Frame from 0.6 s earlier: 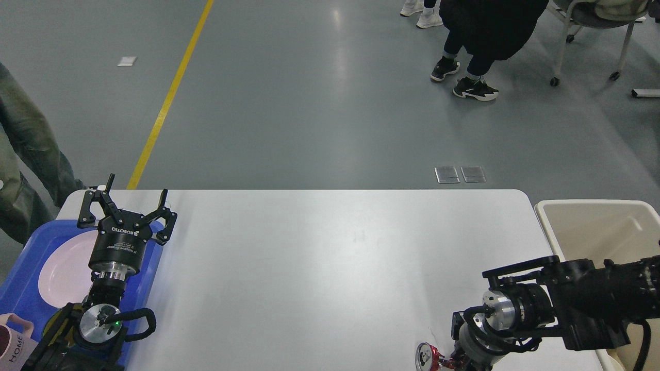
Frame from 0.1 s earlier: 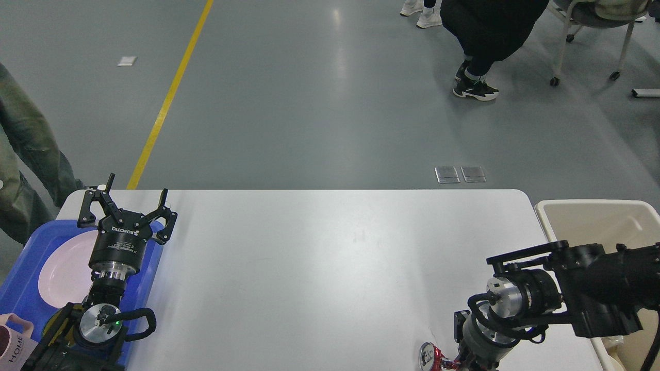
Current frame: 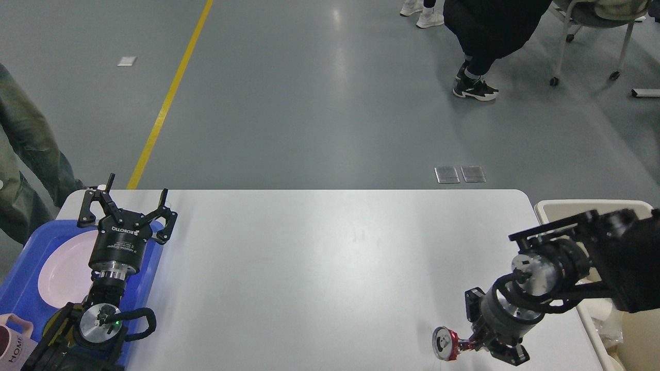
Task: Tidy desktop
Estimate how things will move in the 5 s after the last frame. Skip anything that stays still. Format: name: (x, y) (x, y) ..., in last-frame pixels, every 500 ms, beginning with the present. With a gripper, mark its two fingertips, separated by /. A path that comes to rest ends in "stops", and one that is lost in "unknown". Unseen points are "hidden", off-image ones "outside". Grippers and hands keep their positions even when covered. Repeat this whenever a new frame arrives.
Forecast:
crushed red soda can: (457, 343) (483, 300) (515, 262) (577, 234) (630, 220) hidden (619, 302) (615, 307) (613, 315) stops
robot's right gripper: (466, 354)/(466, 354) (485, 298)/(485, 298) (498, 255)/(498, 255) (592, 209)/(592, 209) outside (654, 283)/(654, 283) (640, 289)/outside (631, 277)/outside (628, 263)/outside (606, 172)/(622, 211) (545, 98)/(517, 136)

